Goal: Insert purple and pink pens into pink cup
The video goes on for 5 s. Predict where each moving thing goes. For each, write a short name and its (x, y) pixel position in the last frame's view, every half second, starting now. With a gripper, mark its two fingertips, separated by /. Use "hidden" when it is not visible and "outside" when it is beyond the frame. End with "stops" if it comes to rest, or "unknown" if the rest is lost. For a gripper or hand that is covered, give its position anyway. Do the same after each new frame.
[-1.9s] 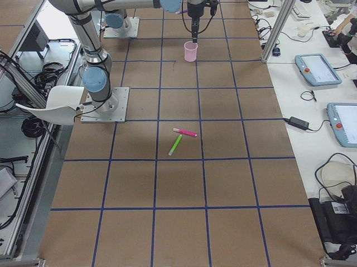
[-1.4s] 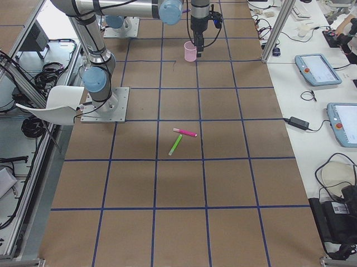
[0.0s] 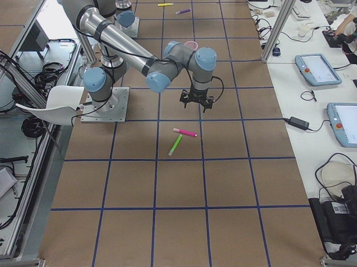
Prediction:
pink pen: (185, 132) (185, 132) (185, 132) (185, 132) (186, 130) (187, 128) (189, 122) (197, 101) (201, 81) (199, 62) (197, 43)
purple pen: (183, 11) (183, 11) (183, 11) (183, 11) (183, 11) (183, 11) (184, 10) (187, 5) (190, 1) hidden hidden
robot's left gripper: outside outside outside/(192, 5) (186, 4)/(190, 9) (186, 7)/(190, 12) (186, 9)/(189, 12) (187, 10)/(189, 13) (189, 9)/(190, 10) outside outside outside
robot's right gripper: (186, 106)/(204, 111) (185, 120)/(201, 117) (190, 127)/(202, 118) (188, 135)/(199, 126) (188, 136)/(197, 128) (190, 134)/(194, 131) (193, 130)/(196, 128) (198, 110)/(201, 109) (200, 82)/(203, 81) (198, 58)/(201, 57) (196, 47)/(199, 46)

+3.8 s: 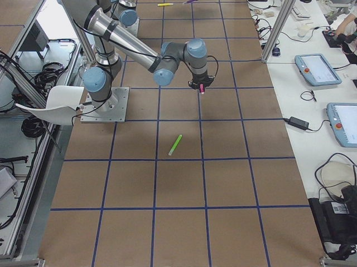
pink pen: (201, 87) (199, 68) (197, 49) (195, 42) (193, 44) (191, 47) (191, 51) stops
robot's left gripper: (195, 1)/(196, 2) outside outside outside outside outside outside outside (214, 4)/(215, 5) (216, 14)/(218, 15) (211, 24)/(212, 25)
robot's right gripper: (201, 92)/(204, 91) (199, 65)/(202, 65) (196, 50)/(199, 49) (195, 44)/(198, 44) (193, 45)/(196, 45) (191, 48)/(194, 47) (189, 48)/(194, 46) (191, 44)/(199, 43) (197, 41)/(207, 40) (194, 39)/(205, 40) (194, 33)/(202, 38)

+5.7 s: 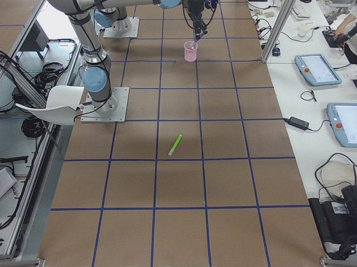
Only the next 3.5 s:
purple pen: (197, 40) (196, 41) (196, 43) (194, 46) (192, 50) stops
robot's left gripper: (205, 32)/(206, 33) (202, 34)/(203, 35) (201, 36)/(202, 37) (198, 33)/(203, 39) (199, 30)/(205, 37) (205, 16)/(210, 23) (201, 1)/(203, 7) outside

